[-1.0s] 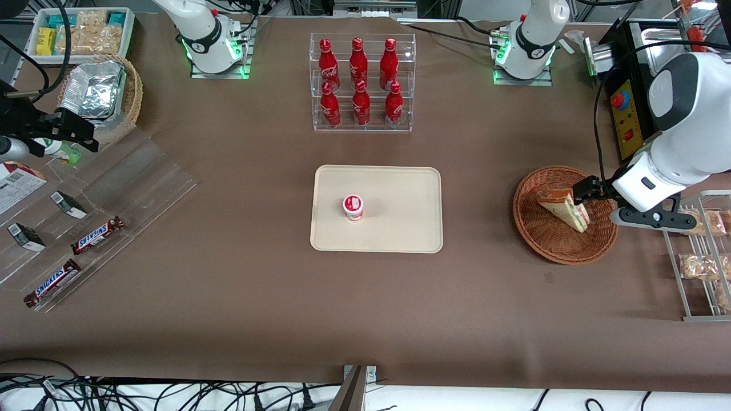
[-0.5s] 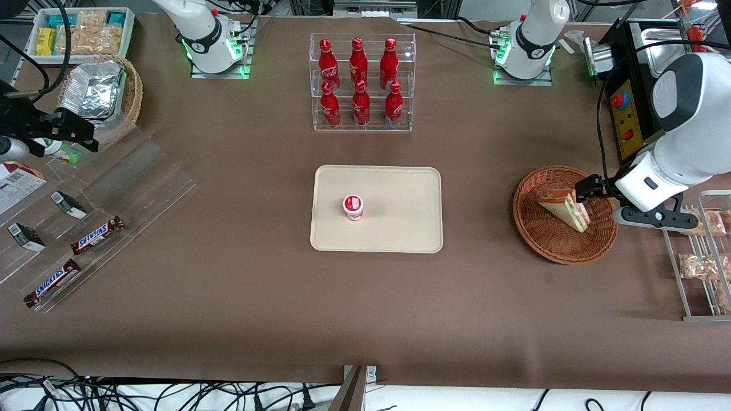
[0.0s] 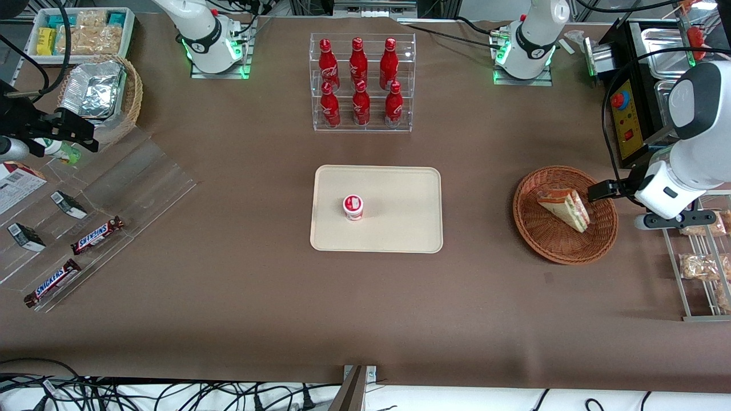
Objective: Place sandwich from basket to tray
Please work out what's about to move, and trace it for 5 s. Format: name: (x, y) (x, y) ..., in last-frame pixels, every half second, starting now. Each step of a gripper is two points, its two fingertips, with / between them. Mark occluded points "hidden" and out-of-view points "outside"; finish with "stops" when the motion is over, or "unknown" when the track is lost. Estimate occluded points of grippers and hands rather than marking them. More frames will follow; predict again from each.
triangular sandwich: (565, 210) (565, 210) (565, 210) (565, 210) (565, 210) (565, 210) (564, 210) (562, 207) (542, 204) (512, 202) (461, 201)
gripper: (591, 198)/(629, 195) (589, 202)/(622, 188) (575, 210)/(600, 190) (565, 210)/(585, 187) (561, 210)/(580, 187) (560, 211)/(576, 189) (562, 207)/(569, 197) (559, 203)/(568, 193) (550, 201)/(563, 191) (500, 189)/(515, 182) (442, 184)/(457, 180)

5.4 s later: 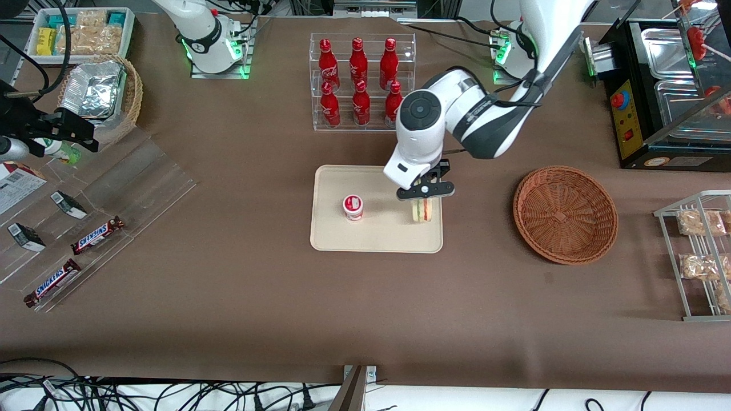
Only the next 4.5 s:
triangular sandwich: (421, 200) (413, 203) (410, 205) stops
gripper: (413, 183)/(428, 181) (405, 189)/(419, 187) (403, 193)/(416, 192) (401, 195)/(414, 194) (396, 198)/(418, 196) (401, 205)/(433, 200) (444, 206)/(480, 200) (485, 205)/(524, 200) (529, 202)/(569, 203) (579, 194)/(622, 198)

